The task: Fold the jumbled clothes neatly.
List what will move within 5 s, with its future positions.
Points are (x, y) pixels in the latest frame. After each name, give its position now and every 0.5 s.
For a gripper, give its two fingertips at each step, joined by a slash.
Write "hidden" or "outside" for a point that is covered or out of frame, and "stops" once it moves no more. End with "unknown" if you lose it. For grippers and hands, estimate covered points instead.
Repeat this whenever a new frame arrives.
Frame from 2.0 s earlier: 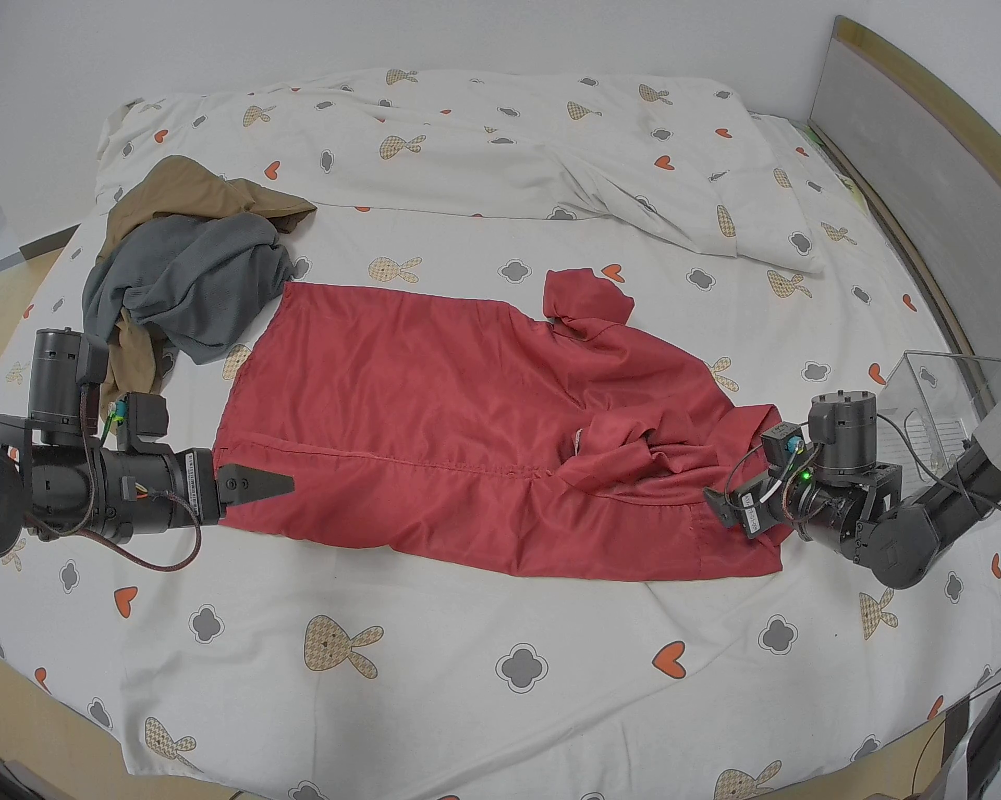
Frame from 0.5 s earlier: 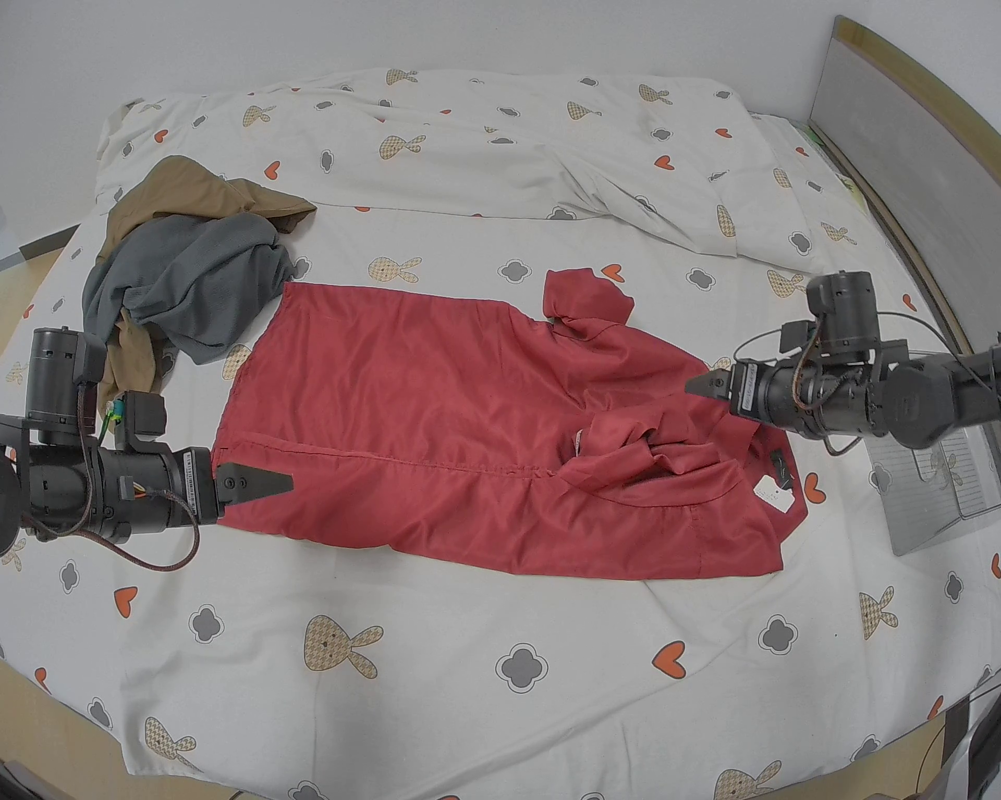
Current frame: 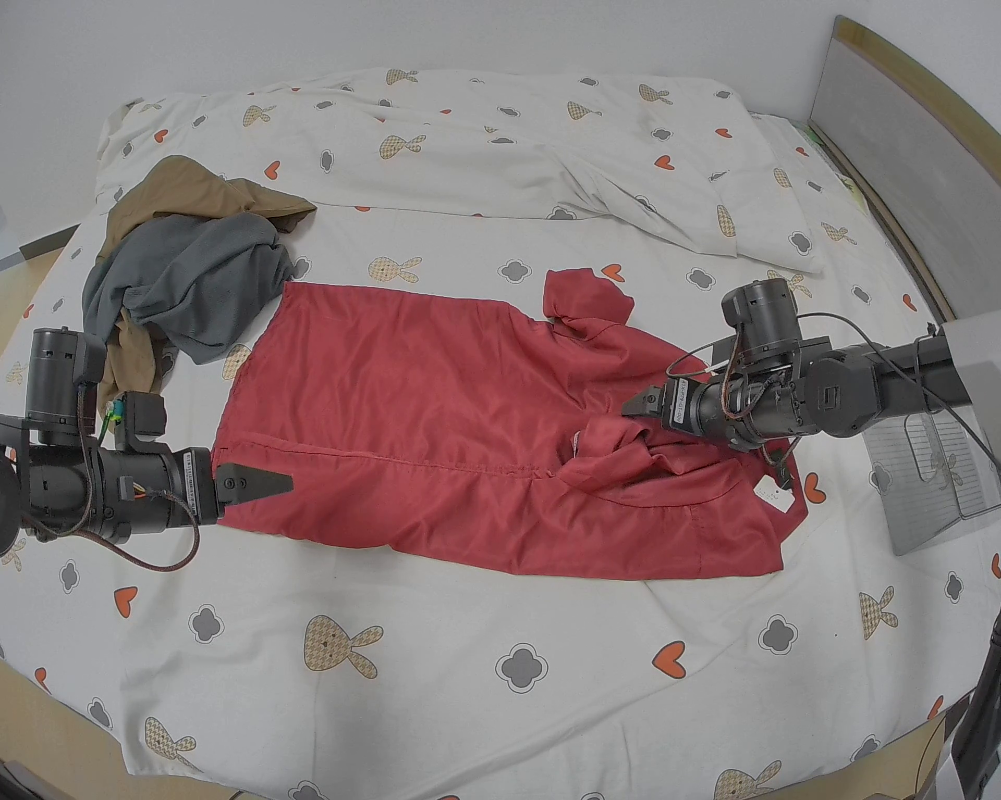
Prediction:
robot's right gripper: (626, 408)/(693, 431) (654, 419)/(660, 421) (668, 407)/(674, 409) (675, 350)/(681, 353) (668, 378)/(675, 380) (677, 423)/(685, 424) (643, 507)/(722, 507) (667, 379)/(729, 415) (593, 463)/(656, 501) (574, 517)/(643, 549) (605, 450)/(671, 494)

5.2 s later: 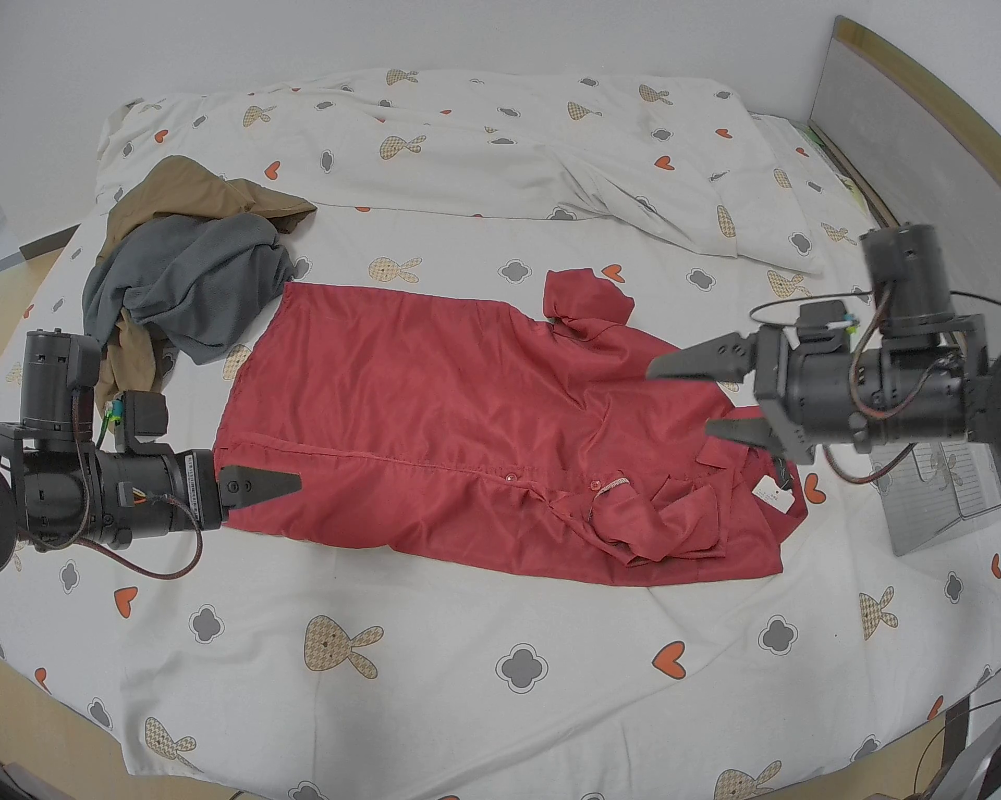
robot's left gripper: (236, 486)/(301, 477) (210, 436)/(267, 403) (213, 433)/(264, 387) (213, 447)/(269, 411) (211, 477)/(280, 490) (231, 495)/(305, 542) (260, 516)/(327, 572) (262, 516)/(328, 569) (260, 509)/(326, 562) (254, 500)/(320, 551) (248, 465)/(313, 515)
robot's right gripper: (653, 369)/(709, 431) (686, 303)/(728, 356) (681, 338)/(725, 367) (678, 363)/(721, 386) (722, 390)/(768, 405) (688, 547)/(771, 503) (638, 620)/(712, 559) (637, 580)/(713, 526) (643, 562)/(714, 515) (677, 548)/(681, 545) (676, 543)/(681, 540)

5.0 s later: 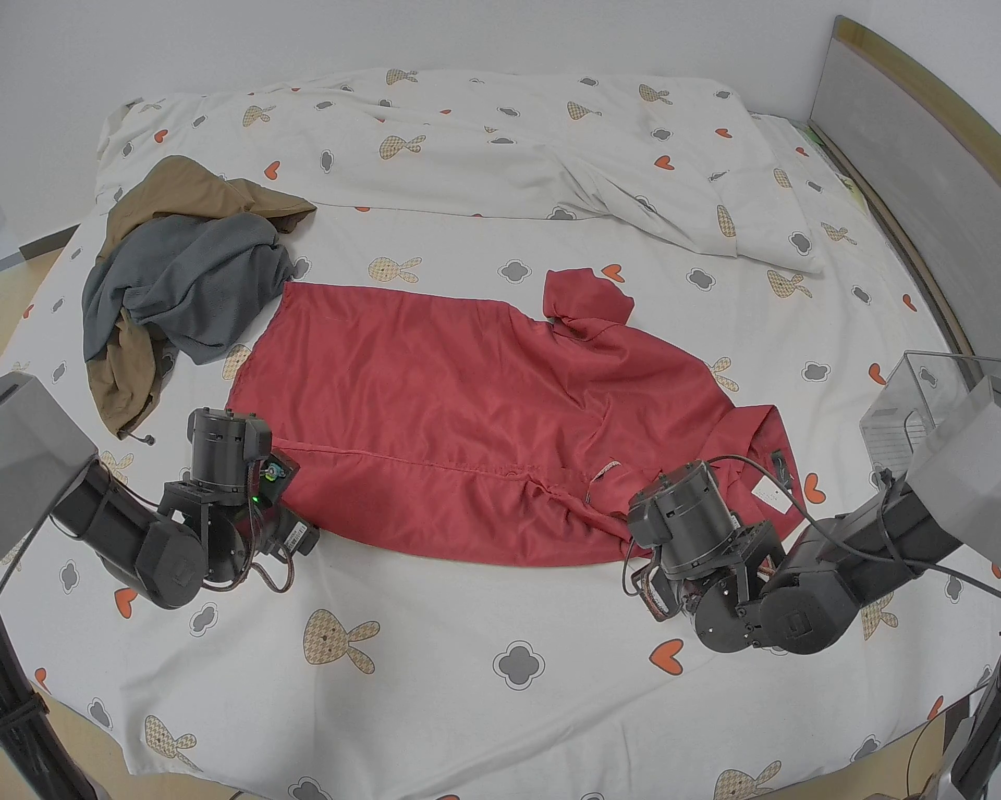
red button-up shirt: (497, 436) (497, 435) (496, 453) (491, 500) (490, 555) (490, 566) stops
robot's left gripper: (248, 465)/(313, 515) (276, 499)/(282, 504) (265, 532)/(269, 534) (246, 591)/(249, 593) (235, 645)/(239, 648) (222, 640)/(252, 670) (194, 573)/(269, 636) (161, 511)/(245, 573) (153, 475)/(245, 524) (254, 425)/(329, 411) (205, 383)/(276, 373)
robot's right gripper: (676, 543)/(681, 540) (678, 544)/(682, 541) (688, 572)/(692, 569) (694, 644)/(698, 640) (709, 716)/(713, 711) (689, 741)/(721, 706) (653, 731)/(732, 650) (745, 619)/(797, 557) (728, 539)/(785, 507) (637, 386)/(698, 403) (638, 390)/(696, 408)

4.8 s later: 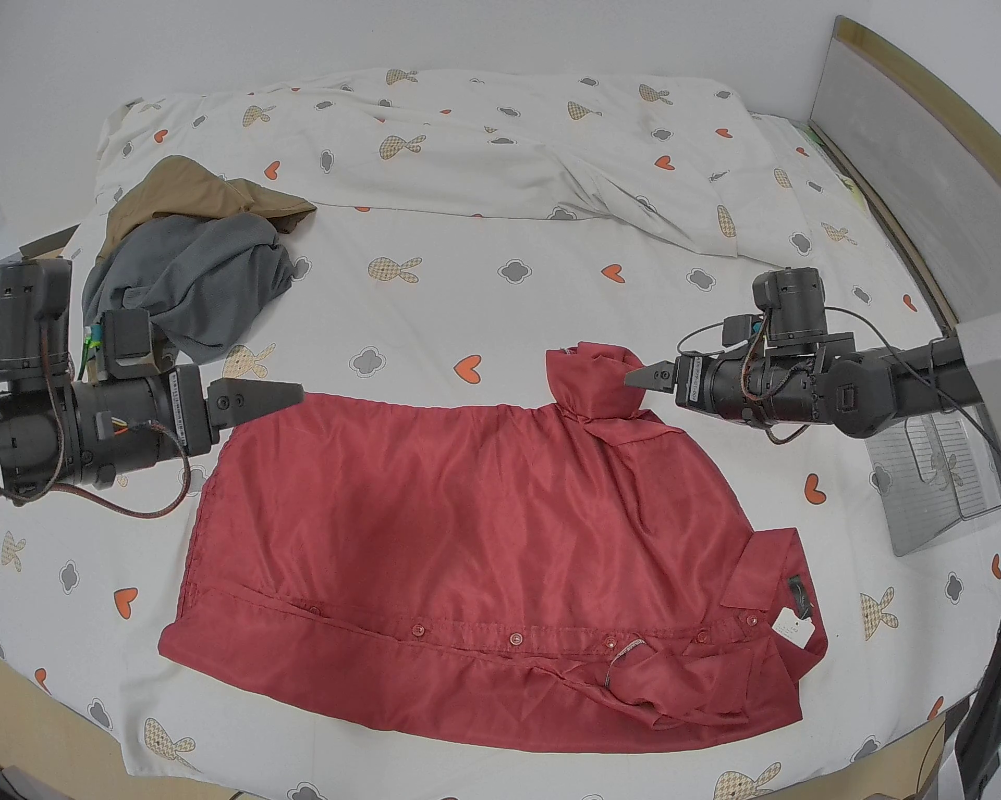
robot's left gripper: (232, 404)/(299, 388) (195, 382)/(269, 372) (196, 388)/(270, 380) (193, 387)/(267, 378) (193, 388)/(268, 380) (193, 388)/(268, 380) (194, 391)/(268, 384) (192, 392)/(266, 385) (206, 402)/(282, 400) (203, 398)/(279, 395) (209, 406)/(285, 404)
robot's right gripper: (630, 378)/(690, 397) (622, 419)/(671, 440) (646, 407)/(676, 438) (656, 430)/(658, 432) (703, 396)/(705, 398) (696, 381)/(720, 408) (647, 362)/(692, 385) (622, 352)/(674, 363) (614, 346)/(661, 355) (636, 333)/(641, 334) (647, 354)/(653, 354)

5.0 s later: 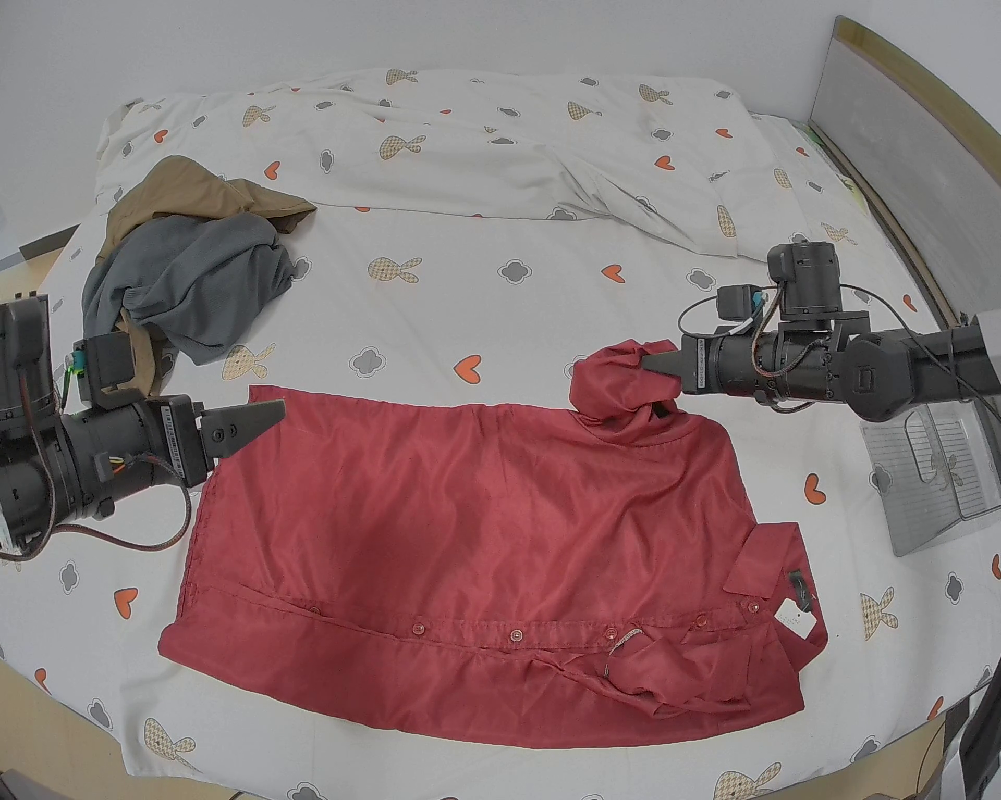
red button-up shirt: (494, 566) (495, 563) (496, 564) (496, 567) (496, 569) (496, 569) (496, 569) (497, 586) (498, 604) (499, 622) (499, 625)
robot's left gripper: (207, 404)/(283, 402) (246, 407)/(309, 402) (244, 405)/(295, 413) (241, 385)/(291, 405) (253, 375)/(303, 411) (267, 371)/(317, 410) (303, 398)/(307, 401) (284, 425)/(287, 427) (260, 510)/(262, 512) (260, 568)/(262, 570) (248, 577)/(251, 580)
robot's right gripper: (646, 359)/(652, 359) (658, 334)/(664, 333) (664, 347)/(670, 346) (666, 365)/(671, 364) (660, 372)/(666, 371) (666, 372)/(671, 370) (666, 373)/(672, 372) (685, 394)/(691, 392) (726, 518)/(731, 515) (715, 601)/(720, 597) (702, 623)/(708, 619)

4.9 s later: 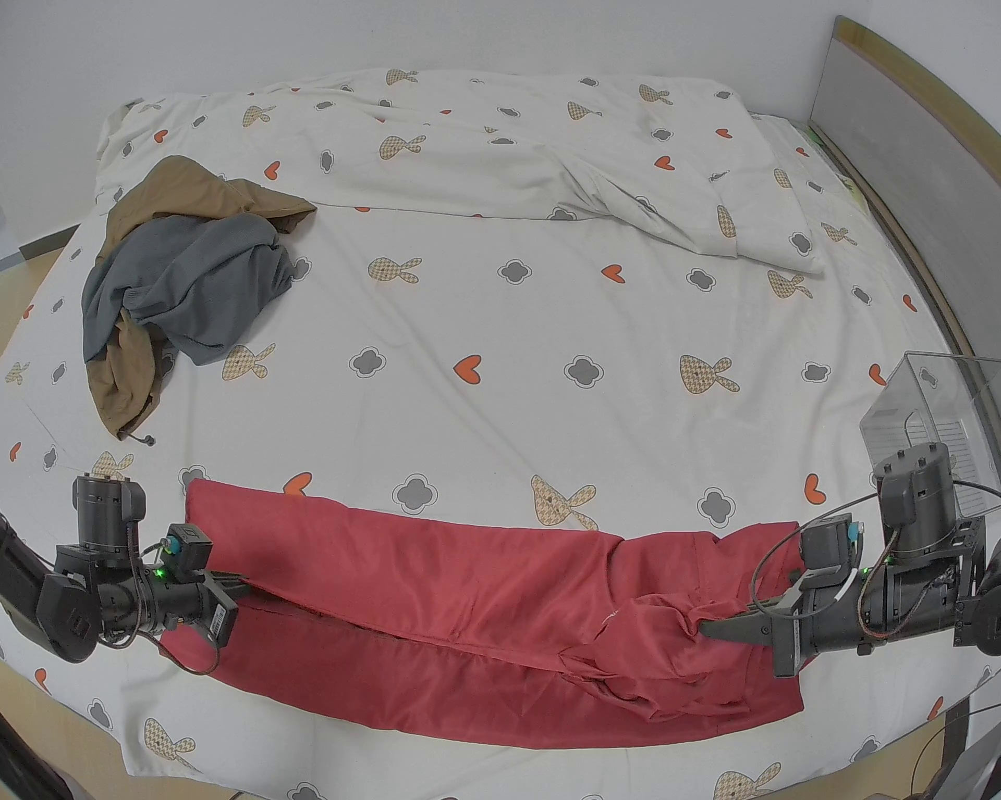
robot's left gripper: (247, 576)/(250, 579) (225, 552)/(282, 604) (206, 515)/(267, 569) (183, 450)/(251, 489) (264, 502)/(327, 518) (261, 539)/(317, 555) (218, 510)/(275, 521) (164, 398)/(230, 408) (113, 364)/(179, 369) (178, 450)/(196, 451) (181, 525)/(189, 513)
robot's right gripper: (704, 625)/(709, 621) (695, 609)/(701, 606) (666, 592)/(722, 561) (665, 556)/(720, 541) (649, 548)/(702, 554) (697, 561)/(746, 573) (714, 555)/(759, 571) (842, 457)/(839, 510) (833, 551)/(827, 577) (801, 637)/(793, 638) (795, 653)/(785, 655)

